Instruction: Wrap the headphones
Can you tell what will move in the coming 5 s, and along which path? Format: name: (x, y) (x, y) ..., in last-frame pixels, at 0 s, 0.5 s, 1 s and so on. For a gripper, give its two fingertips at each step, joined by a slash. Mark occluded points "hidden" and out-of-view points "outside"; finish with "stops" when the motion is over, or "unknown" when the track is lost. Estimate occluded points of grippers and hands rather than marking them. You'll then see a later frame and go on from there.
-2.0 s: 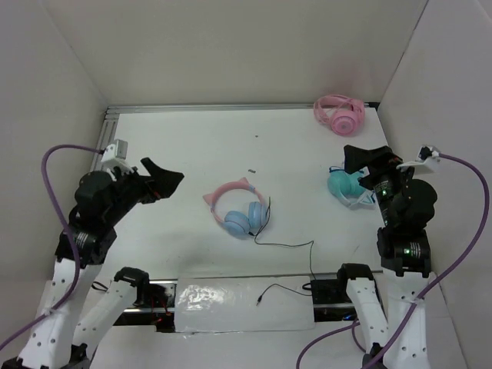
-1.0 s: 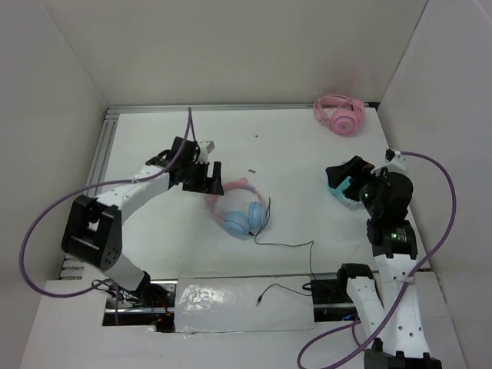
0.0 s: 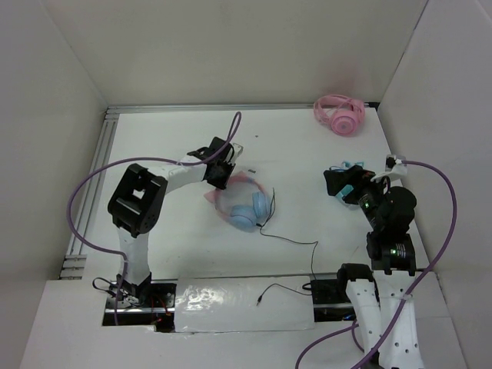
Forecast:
pink and blue cat-ear headphones: (240, 201) (232, 158) (228, 139) (222, 135) (209, 176) (234, 196) (247, 200) (234, 171) (218, 143) (220, 123) (220, 121)
robot's left gripper: (220, 185)/(223, 187) (202, 157)/(205, 157) (193, 138)/(196, 138) (182, 125)/(186, 126) (176, 145)/(179, 147) (212, 179)/(214, 181) (221, 189)/(224, 190) (202, 173)/(206, 172) (192, 158)/(195, 156) (190, 144)/(192, 142) (193, 130)/(195, 128)
robot's right gripper: (326, 170)/(349, 175) (314, 176)/(335, 174) (283, 179)/(303, 170) (268, 185)/(291, 178) (253, 171)/(261, 166) (280, 131)/(280, 131) (292, 131)/(292, 131) (271, 158)/(271, 158) (233, 202)/(233, 202) (241, 223)/(241, 223) (257, 201)/(257, 201)

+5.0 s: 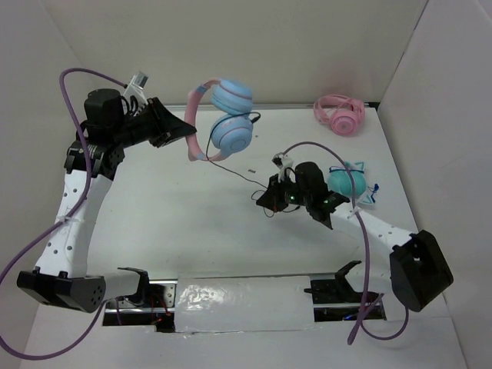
pink and blue cat-ear headphones: (220, 121) (235, 147) (257, 178) (258, 181) (240, 176) (229, 150) (220, 118) (219, 114) (220, 114) (219, 114) (207, 113)
robot's left gripper: (193, 130)/(195, 128) (203, 144)/(205, 144) (226, 175)/(229, 176) (226, 179)/(229, 180) (209, 177)/(212, 177) (203, 162)/(206, 161) (188, 135)/(191, 133) (186, 132)/(189, 130) (188, 131)/(191, 129) (186, 132)/(190, 130) (173, 131)/(176, 129)
robot's right gripper: (257, 201)/(257, 201) (255, 178)/(255, 178) (265, 138)/(265, 138) (272, 144)/(272, 144) (260, 143)/(261, 142) (238, 181)/(238, 181) (229, 215)/(230, 213) (217, 204)/(235, 186) (196, 201)/(215, 184) (185, 171)/(187, 170) (225, 190)/(225, 190)

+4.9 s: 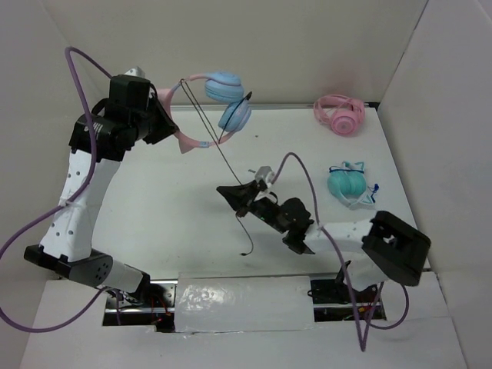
pink and blue cat-ear headphones: (207, 110) (209, 124) (217, 120) (232, 134) (252, 143) (259, 167) (263, 168) (260, 157) (257, 144) (257, 136) (259, 138)
robot's left gripper: (174, 129)/(177, 127) (176, 137)/(179, 135) (187, 134)/(190, 132) (196, 147)/(199, 146) (219, 156)/(221, 156) (228, 165)/(231, 166) (229, 159)/(231, 160) (221, 153)/(224, 154) (218, 129)/(222, 129) (216, 132)/(219, 133) (219, 133)/(222, 134)
robot's right gripper: (217, 187)/(217, 187) (234, 197)/(234, 197) (209, 205)/(209, 205) (225, 175)/(225, 174) (234, 148)/(236, 146) (233, 143)/(239, 137) (231, 150)/(237, 144) (251, 185)/(265, 172) (262, 191)/(278, 180) (243, 229)/(263, 214) (240, 222)/(263, 209)

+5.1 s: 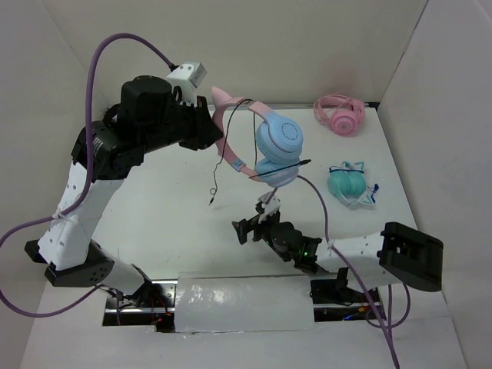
pink and blue cat-ear headphones: (259, 138) (257, 137) (250, 141) (251, 134) (259, 177) (264, 183) (261, 193) (244, 184) (242, 176) stops
robot's left gripper: (219, 132)/(223, 133) (219, 127)/(223, 128) (210, 131)/(213, 131) (210, 127)/(213, 128) (228, 160)/(230, 162) (228, 177)/(231, 178) (228, 188)/(231, 189) (212, 185)/(215, 185) (214, 184)/(217, 184) (212, 188)/(215, 187) (212, 189)/(215, 188)
robot's right gripper: (233, 221)/(255, 208) (230, 208)/(235, 206) (261, 192)/(261, 192) (285, 182)/(285, 182) (273, 162)/(273, 162) (295, 124)/(295, 124) (275, 133)/(275, 133) (263, 162)/(263, 162) (236, 188)/(236, 188) (242, 195)/(242, 195) (241, 196)/(243, 196)

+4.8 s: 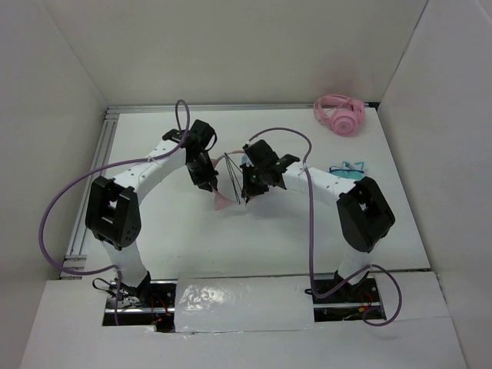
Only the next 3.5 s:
pink and blue cat-ear headphones: (239, 178) (240, 180) (241, 183) (241, 187) (241, 191) stops
robot's left gripper: (212, 190)/(215, 188) (213, 191)/(216, 190) (214, 195)/(217, 193) (213, 196)/(218, 193) (208, 197)/(219, 190) (208, 194)/(219, 187) (210, 189)/(225, 181) (176, 187)/(198, 174)
robot's right gripper: (243, 196)/(243, 196) (243, 197)/(243, 197) (242, 200)/(245, 200) (243, 201)/(248, 200) (248, 201)/(254, 200) (245, 195)/(259, 192) (248, 193)/(269, 189) (291, 167)/(318, 173)

